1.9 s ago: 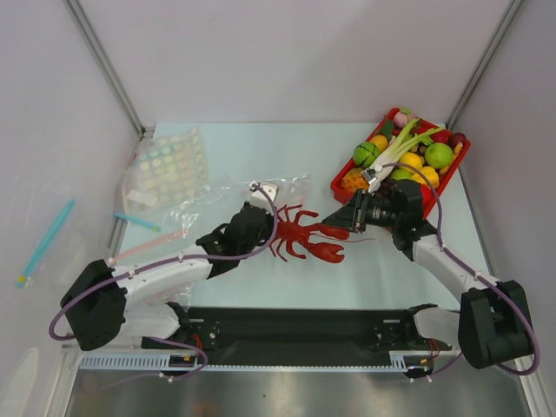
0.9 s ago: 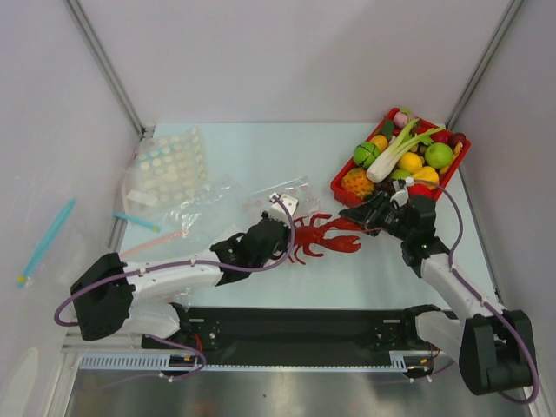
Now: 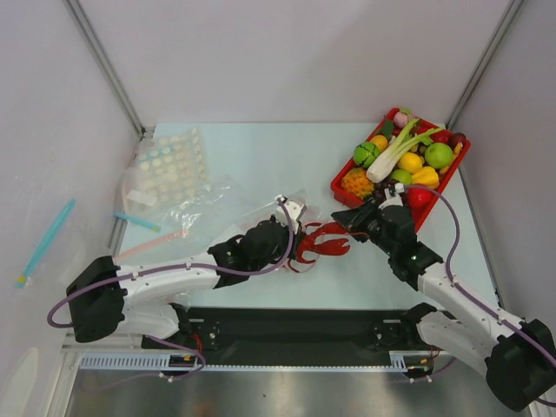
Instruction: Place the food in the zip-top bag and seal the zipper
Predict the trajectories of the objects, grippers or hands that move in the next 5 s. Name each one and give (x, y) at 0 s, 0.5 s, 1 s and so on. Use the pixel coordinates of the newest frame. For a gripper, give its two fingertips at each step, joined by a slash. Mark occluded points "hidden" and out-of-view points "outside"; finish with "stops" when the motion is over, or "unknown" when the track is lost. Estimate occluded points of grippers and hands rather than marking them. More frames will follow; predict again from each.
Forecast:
red toy lobster: (308, 241) (308, 241) (320, 237) (316, 234) (297, 228) (296, 228) (295, 228) (295, 227) (292, 226) (282, 228) (275, 228)
clear zip-top bag with pink zipper: (275, 226) (287, 230) (311, 231) (310, 230) (294, 224) (294, 223) (294, 222) (293, 221) (291, 218) (282, 211) (277, 216)
robot's left gripper: (305, 234)/(305, 234) (313, 235)/(313, 235) (334, 220)/(334, 220) (305, 205)/(305, 205) (288, 199)/(288, 199) (288, 198)/(288, 198) (286, 196)/(286, 196) (285, 195)/(285, 195) (283, 197)/(283, 197) (264, 194)/(264, 194) (286, 195)/(286, 195)
robot's right gripper: (333, 214)/(335, 216) (341, 212)/(343, 213) (349, 205)/(351, 207) (343, 183)/(357, 192) (323, 205)/(335, 205) (309, 218)/(321, 216) (305, 222)/(318, 219) (301, 225)/(310, 222) (314, 194)/(314, 194) (289, 181)/(289, 181) (304, 204)/(304, 204)

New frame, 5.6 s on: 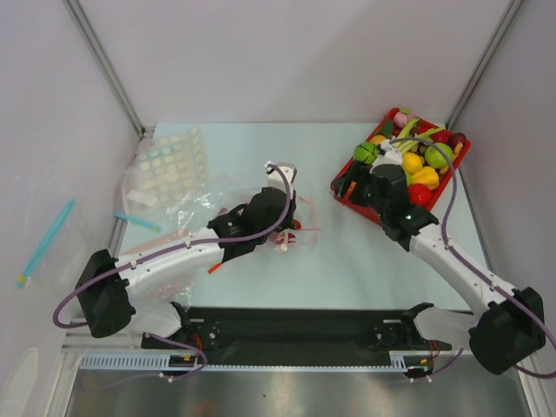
red toy lobster: (268, 229) (268, 230) (269, 232) (269, 232) (270, 233) (271, 235) (272, 238) (274, 239) (277, 240) (281, 244) (297, 249)
clear zip-top bag with pink zipper: (272, 222) (273, 223) (274, 225) (274, 225) (274, 226) (276, 228) (276, 230) (277, 231) (278, 232) (281, 235) (297, 240)
bunch of dark red grapes: hidden hidden hidden hidden (394, 192) (381, 193) (343, 203) (319, 227) (311, 253) (313, 250) (321, 245)
robot's left gripper: (295, 206)/(295, 206) (296, 209)/(296, 209) (296, 209)/(296, 209) (295, 209)/(295, 209) (296, 209)/(296, 209) (297, 211)/(297, 211) (299, 212)/(299, 212) (292, 210)/(292, 210) (293, 212)/(293, 212) (301, 217)/(301, 217) (311, 226)/(311, 226)
robot's right gripper: (335, 182)/(356, 187) (359, 185)/(383, 194) (361, 187)/(388, 196) (377, 190)/(400, 202) (392, 202)/(396, 205) (394, 187)/(398, 189) (352, 193)/(356, 192) (326, 217)/(329, 212) (308, 229)/(310, 224) (306, 230)/(308, 225) (320, 220)/(323, 216)

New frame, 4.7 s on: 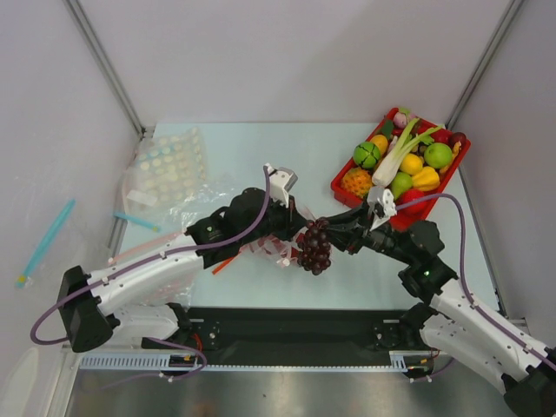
red toy lobster: (283, 246) (307, 251) (328, 256) (304, 251) (292, 247) (290, 242) (283, 241) (282, 239) (285, 236) (295, 236) (286, 241)
clear zip-top bag with pink zipper: (282, 237) (306, 241) (328, 245) (306, 238) (296, 232) (293, 227) (289, 227) (289, 226) (292, 224) (299, 226) (290, 229)
bunch of dark red grapes: (314, 248) (325, 244) (332, 241) (304, 238) (291, 236) (292, 231) (286, 231) (286, 228) (289, 223) (304, 216) (299, 221)
robot's left gripper: (307, 221)/(307, 221) (314, 230)/(314, 230) (324, 213)/(324, 213) (316, 206)/(316, 206) (305, 203)/(305, 203) (295, 193)/(295, 193) (293, 192)/(293, 192) (297, 195)/(297, 195) (295, 195)/(295, 195) (298, 197)/(298, 197) (298, 198)/(298, 198)
robot's right gripper: (314, 226)/(316, 221) (322, 217)/(325, 213) (336, 217)/(339, 212) (318, 224)/(320, 219) (298, 225)/(302, 220) (301, 228)/(313, 211) (294, 241)/(304, 220) (284, 245)/(299, 221) (283, 224)/(300, 209) (313, 208)/(324, 202) (286, 220)/(305, 207)

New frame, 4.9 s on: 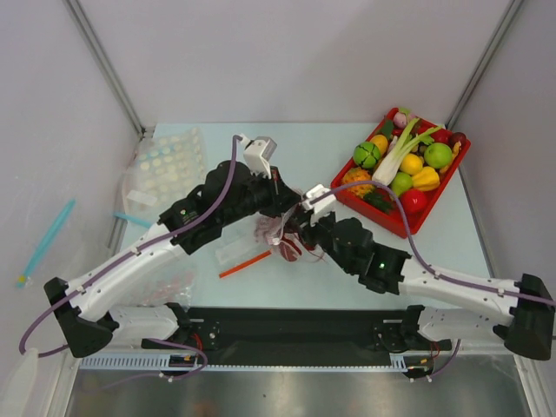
red toy lobster: (285, 241) (293, 241) (258, 232) (265, 233) (268, 233) (300, 225) (258, 226) (261, 241) stops
clear zip-top bag with pink zipper: (289, 229) (294, 225) (260, 219) (265, 220) (268, 220) (294, 206) (263, 205) (268, 227) (272, 232) stops
bunch of dark red grapes: (299, 222) (298, 220) (266, 216) (271, 217) (273, 217) (293, 197) (253, 214) (276, 223) stops
robot's left gripper: (300, 197)/(300, 197) (283, 186)/(283, 186) (268, 183)/(268, 183) (267, 182)/(267, 182) (267, 182)/(267, 182) (274, 181)/(274, 181) (260, 182)/(260, 182) (274, 199)/(274, 199) (280, 208)/(280, 208) stops
robot's right gripper: (292, 215)/(303, 208) (296, 214)/(323, 196) (296, 219)/(309, 209) (288, 231)/(300, 218) (286, 232)/(291, 226) (302, 192)/(302, 192) (293, 168)/(293, 168) (305, 199)/(309, 197) (340, 181)/(362, 181) (399, 185)/(421, 203) (403, 190)/(424, 210)

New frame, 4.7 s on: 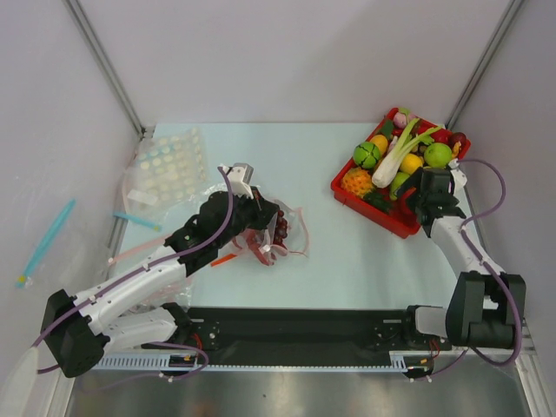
robot's right gripper: (402, 191)/(424, 211) (404, 189)/(424, 209) (410, 192)/(425, 207) (400, 177)/(416, 189) (364, 195)/(389, 200) (407, 193)/(429, 213) (407, 191)/(423, 213) (411, 191)/(423, 208) (419, 183)/(432, 201) (413, 184)/(429, 206) (411, 186)/(426, 208)

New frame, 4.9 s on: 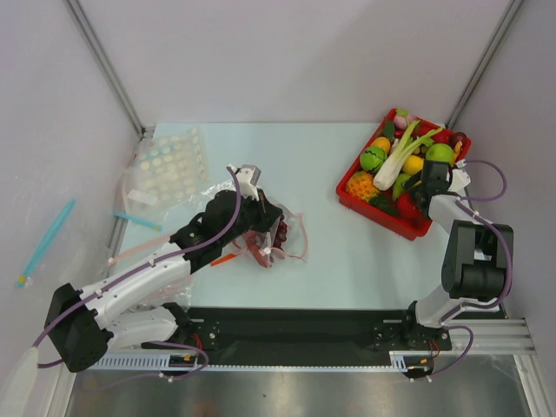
red toy lobster: (260, 246) (260, 246) (260, 246) (260, 246) (260, 247) (261, 248) (270, 248) (274, 241) (269, 247) (262, 250) (255, 247)
clear zip-top bag with pink zipper: (270, 235) (270, 235) (270, 235) (270, 235) (270, 235) (270, 236) (277, 235) (280, 226) (275, 233) (270, 238) (265, 236)
bunch of dark red grapes: (276, 232) (276, 232) (276, 232) (276, 232) (278, 231) (278, 232) (282, 228) (282, 215) (278, 220) (276, 226) (272, 225)
red apple: (410, 205) (412, 205) (415, 205) (417, 184) (329, 209) (289, 231) (282, 234) (281, 233) (281, 236) (278, 245) (274, 248)
robot's left gripper: (281, 210)/(281, 210) (281, 210)/(281, 210) (281, 210)/(281, 210) (281, 211)/(281, 211) (279, 210)/(279, 210) (278, 211)/(278, 211) (285, 217)/(285, 217) (287, 219)/(287, 219) (280, 211)/(280, 211) (273, 209)/(273, 209) (267, 206)/(267, 206)
robot's right gripper: (411, 187)/(426, 207) (408, 189)/(426, 211) (409, 195)/(422, 211) (418, 178)/(432, 194) (323, 210)/(337, 204) (290, 243)/(300, 224) (278, 244)/(291, 226) (274, 237)/(289, 221) (280, 234)/(299, 215) (279, 236)/(295, 219) (283, 237)/(288, 229)

